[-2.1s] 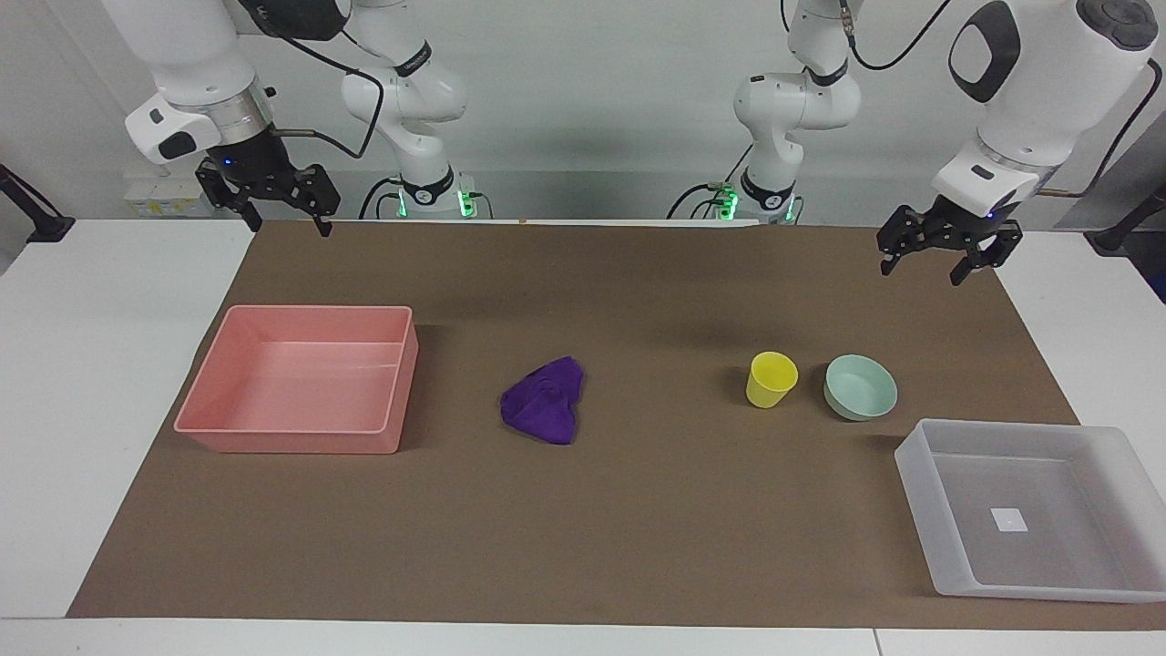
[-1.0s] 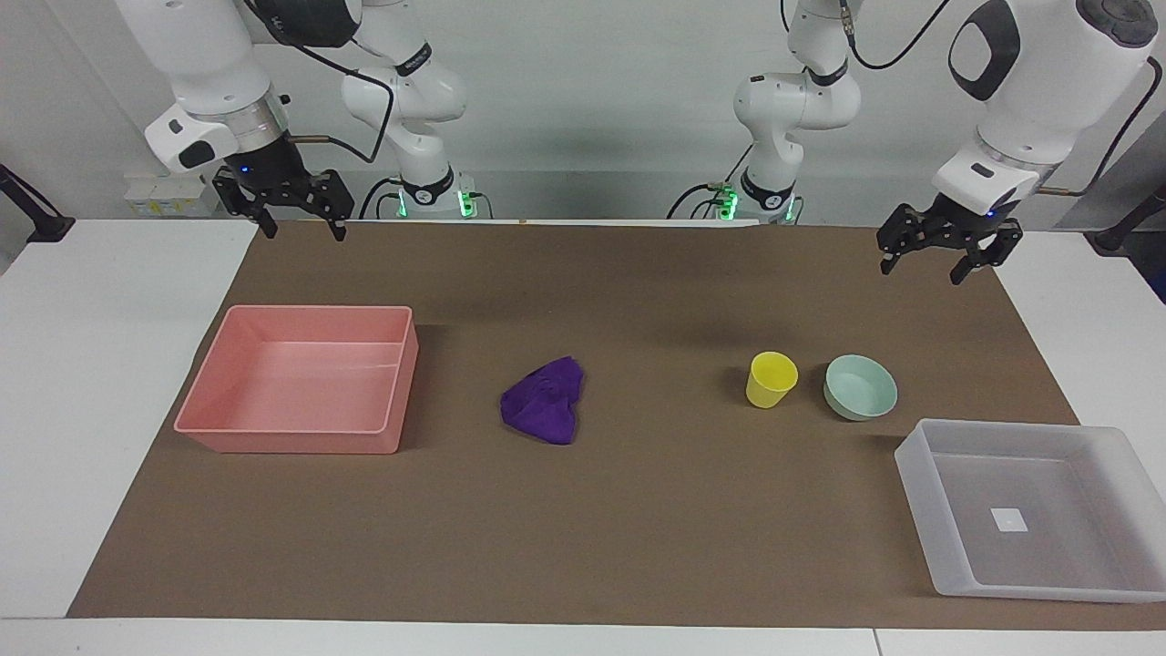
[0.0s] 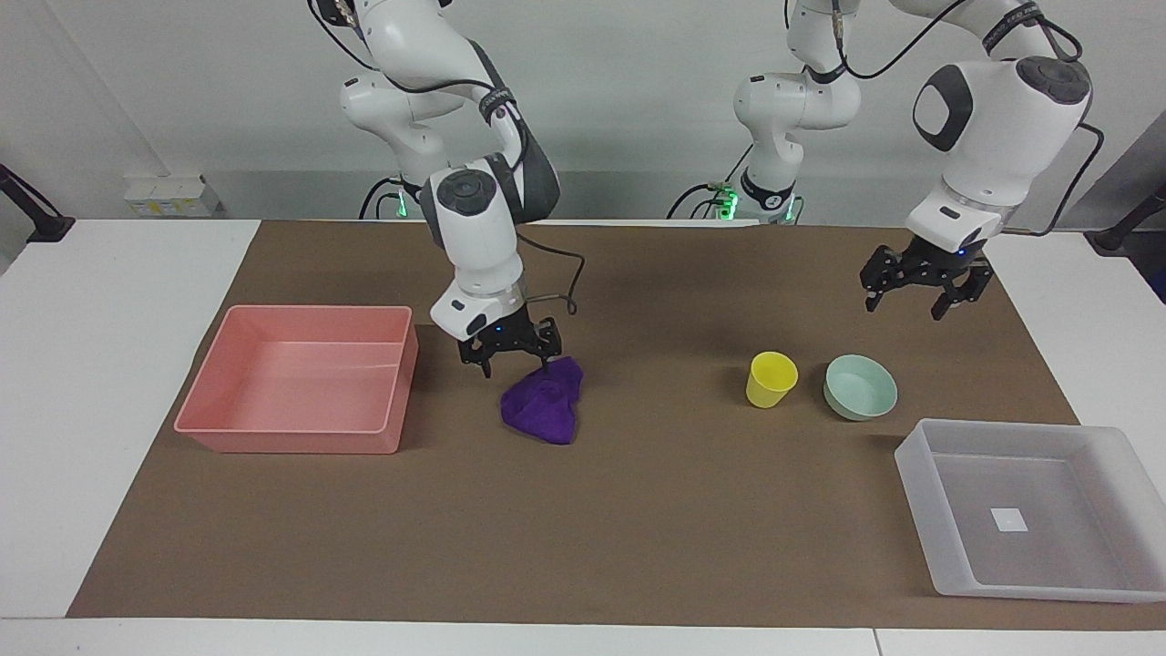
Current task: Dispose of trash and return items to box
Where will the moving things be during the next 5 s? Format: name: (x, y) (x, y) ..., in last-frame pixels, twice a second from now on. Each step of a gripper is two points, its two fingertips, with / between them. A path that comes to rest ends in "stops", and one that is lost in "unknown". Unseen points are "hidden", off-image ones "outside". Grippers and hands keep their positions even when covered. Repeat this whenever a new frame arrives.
purple cloth: (543, 401) (543, 401) (543, 403) (531, 389) (463, 353) (340, 338) (311, 370) (322, 385) stops
mint green bowl: (860, 388) (860, 388) (860, 388) (850, 390) (863, 388) (911, 397) (1006, 458) (1039, 504) (1020, 514) (998, 510) (998, 510)
robot's left gripper: (874, 310)/(935, 317) (868, 357)/(923, 360) (847, 392)/(898, 394) (861, 404)/(876, 405) (887, 395)/(889, 396) (940, 404)/(942, 404) (1052, 459)/(1055, 459) (1086, 509)/(1088, 508) (1035, 509)/(1040, 508) (1019, 481)/(1063, 475) (896, 383)/(958, 388)
robot's right gripper: (491, 375)/(544, 371) (515, 402)/(564, 397) (531, 405)/(547, 403) (530, 393)/(537, 392) (464, 339)/(472, 340) (317, 325)/(326, 325) (284, 367)/(292, 368) (312, 381)/(319, 381) (296, 380)/(332, 381) (314, 366)/(366, 367) (280, 297)/(341, 298)

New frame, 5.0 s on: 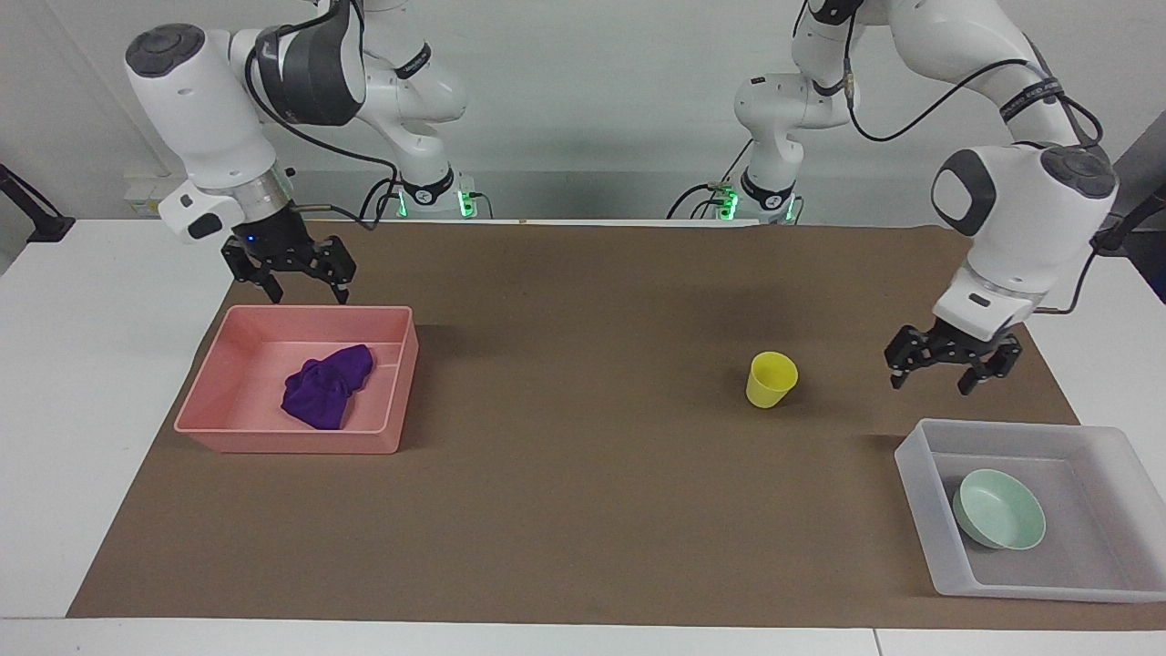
yellow cup: (771, 379) (771, 379) (771, 379) (778, 383) (848, 393) (961, 425) (1037, 455) (1030, 496) (1011, 511) stops
robot's left gripper: (902, 386)/(964, 390) (797, 377)/(852, 384) (786, 382)/(834, 387) (794, 391)/(798, 391) (864, 396)/(866, 396) (986, 423)/(988, 423) (1062, 449)/(1064, 449) (1054, 493)/(1056, 492) (1023, 504)/(1032, 501) (1012, 488)/(1057, 483) (925, 378)/(988, 388)
robot's right gripper: (282, 299)/(342, 300) (256, 250)/(321, 251) (267, 224)/(331, 227) (258, 221)/(323, 225) (253, 221)/(318, 225) (261, 219)/(325, 225) stops

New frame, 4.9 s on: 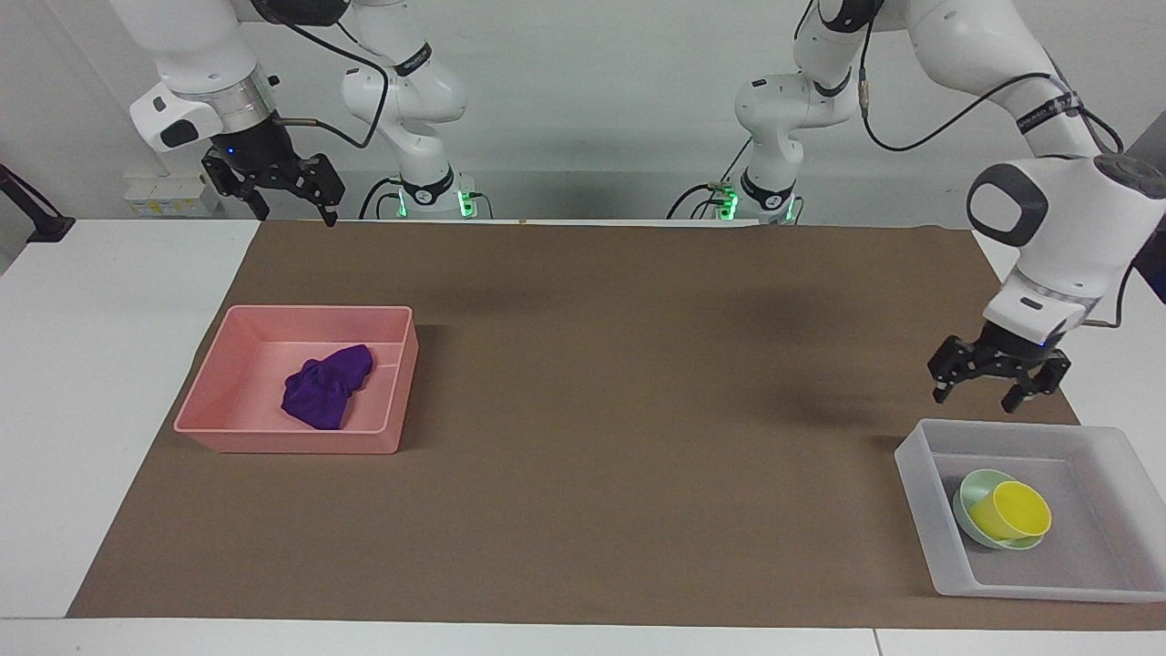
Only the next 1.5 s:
robot's left gripper: (945, 400)/(1009, 407) (880, 298)/(943, 312) (885, 260)/(951, 271) (885, 263)/(950, 273)

